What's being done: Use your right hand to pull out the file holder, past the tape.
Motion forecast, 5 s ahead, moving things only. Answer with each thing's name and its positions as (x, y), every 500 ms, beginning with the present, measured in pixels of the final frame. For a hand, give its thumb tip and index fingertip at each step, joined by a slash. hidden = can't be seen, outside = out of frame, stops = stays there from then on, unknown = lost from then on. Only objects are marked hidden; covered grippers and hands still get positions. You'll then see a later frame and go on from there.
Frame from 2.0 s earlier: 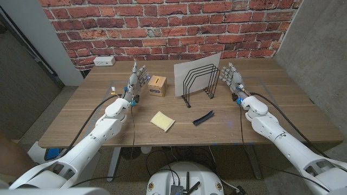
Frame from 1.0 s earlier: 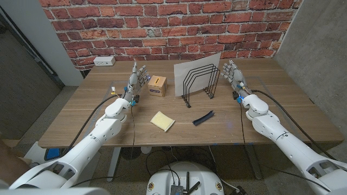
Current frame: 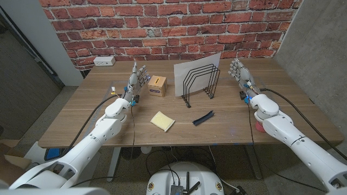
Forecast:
right robot hand: (236, 59)/(233, 61) (237, 57)/(235, 59) (238, 55)/(237, 57) (237, 53)/(237, 54) (233, 52)/(236, 50) (229, 50)/(234, 47) (225, 50)/(230, 44) (221, 50)/(226, 42) (219, 52)/(221, 41) (217, 53)/(217, 41) (215, 55)/(213, 40)

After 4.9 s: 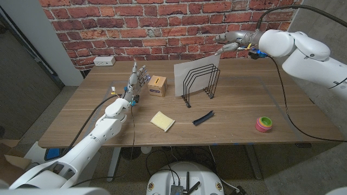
right robot hand: (215, 55)/(214, 40) (213, 56)/(209, 42) (211, 58)/(205, 44) (210, 61)/(203, 47) (209, 62)/(200, 51) (209, 63)/(200, 53) (210, 64)/(200, 54) (210, 64)/(201, 56) stops

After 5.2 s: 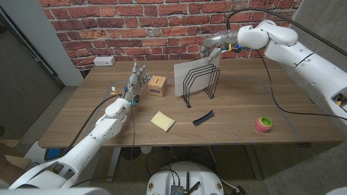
white paper sheet: (196, 75) (196, 75) (196, 75) (196, 74) (196, 73) (196, 71) (197, 70) (197, 68) (198, 66) stops
right robot hand: (207, 63)/(202, 58) (206, 63)/(202, 59) (205, 62)/(202, 59) (204, 61)/(202, 58) (204, 60)/(202, 57) (204, 58)/(202, 56) (204, 56)/(203, 53) (205, 54)/(204, 51) (206, 52)/(205, 50) stops

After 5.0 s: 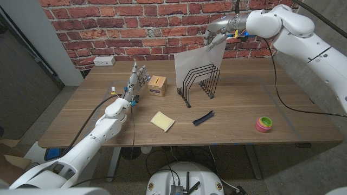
white paper sheet: (199, 64) (200, 63) (203, 61) (205, 59) (208, 56) (211, 54) (214, 52) (217, 49) (220, 46) (224, 44) (228, 41)
right robot hand: (207, 50)/(206, 48) (208, 49)/(207, 46) (210, 46)/(209, 43) (212, 44)/(212, 41) (216, 41)/(216, 39) (220, 39)/(220, 36) (222, 37)/(223, 34) (226, 34)/(227, 31) (230, 31)/(231, 27) (233, 27)/(235, 25) (239, 26)/(241, 23)

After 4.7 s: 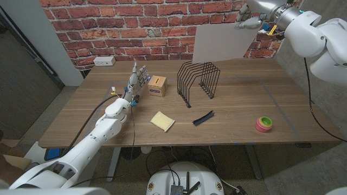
white paper sheet: (226, 43) (230, 40) (236, 37) (240, 35) (244, 38) (246, 42) (247, 49) (247, 57) (247, 63) (246, 67) (245, 71)
right robot hand: (235, 27)/(237, 24) (241, 25)/(243, 22) (248, 22)/(250, 19) (254, 21)/(257, 18) (257, 26)/(260, 22) (259, 31)/(261, 28) (258, 38)/(261, 35) (258, 46)/(260, 43) (257, 52)/(259, 49) (255, 57)/(257, 54) (252, 62)/(254, 60)

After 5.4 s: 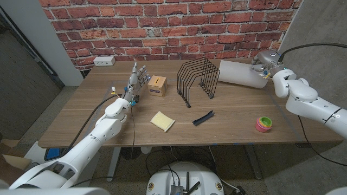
white paper sheet: (243, 74) (242, 76) (241, 79) (240, 82) (240, 85) (239, 87) (239, 88) (239, 88) (239, 89) (239, 91) (239, 93)
right robot hand: (250, 67)/(252, 64) (249, 72)/(250, 69) (247, 76)/(248, 72) (247, 80)/(248, 77) (247, 84)/(248, 81) (247, 88)/(249, 85) (247, 91)/(249, 88) (247, 94)/(248, 91) (247, 96)/(248, 92) (247, 99)/(247, 92) (246, 101)/(247, 91)

